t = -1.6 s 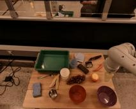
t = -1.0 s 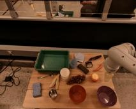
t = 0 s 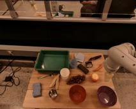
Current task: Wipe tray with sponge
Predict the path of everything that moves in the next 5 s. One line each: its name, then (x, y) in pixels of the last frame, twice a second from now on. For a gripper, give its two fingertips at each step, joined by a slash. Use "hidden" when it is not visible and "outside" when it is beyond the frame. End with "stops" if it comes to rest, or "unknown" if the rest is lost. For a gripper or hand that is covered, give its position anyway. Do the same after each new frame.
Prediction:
robot's right gripper: (106, 80)/(102, 65) (106, 81)/(102, 65) (106, 81)/(102, 65) (105, 81)/(101, 66) (102, 85)/(97, 69) (100, 92)/(90, 75) (100, 95)/(88, 78) (96, 99)/(84, 83) (81, 106)/(69, 90) outside/(58, 94) outside/(57, 95)

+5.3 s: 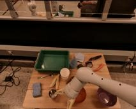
robot's right gripper: outside/(55, 95) outside/(41, 95) (44, 108)/(33, 92) (44, 108)/(33, 92) outside/(26, 95) (27, 108)/(14, 94) (34, 96)/(22, 84) (36, 96)/(24, 84) (36, 99)/(25, 86) (32, 102)/(22, 89) (29, 98)/(18, 88)

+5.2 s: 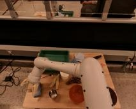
blue sponge: (37, 90) (37, 90) (37, 90) (37, 90) (35, 91) (34, 92) (33, 92) (32, 92) (31, 91) (29, 90) (28, 89)
robot's right gripper: (32, 96)/(20, 87) (37, 95)/(24, 86) (37, 96)/(26, 87) (40, 94)/(29, 85) (41, 96)/(32, 85) (36, 100)/(27, 89) (36, 100)/(26, 90) (33, 100)/(25, 92) (32, 99)/(27, 93) (30, 96)/(29, 94) (30, 96)/(29, 94)

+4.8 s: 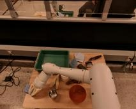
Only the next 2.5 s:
blue sponge: (28, 89) (28, 89) (27, 90) (25, 87) (30, 81) (33, 79)
robot's right gripper: (30, 96)/(29, 94) (30, 96)/(28, 94) (29, 96)/(27, 94) (27, 94)/(26, 92) (32, 87)/(31, 85) (35, 85)/(34, 83)

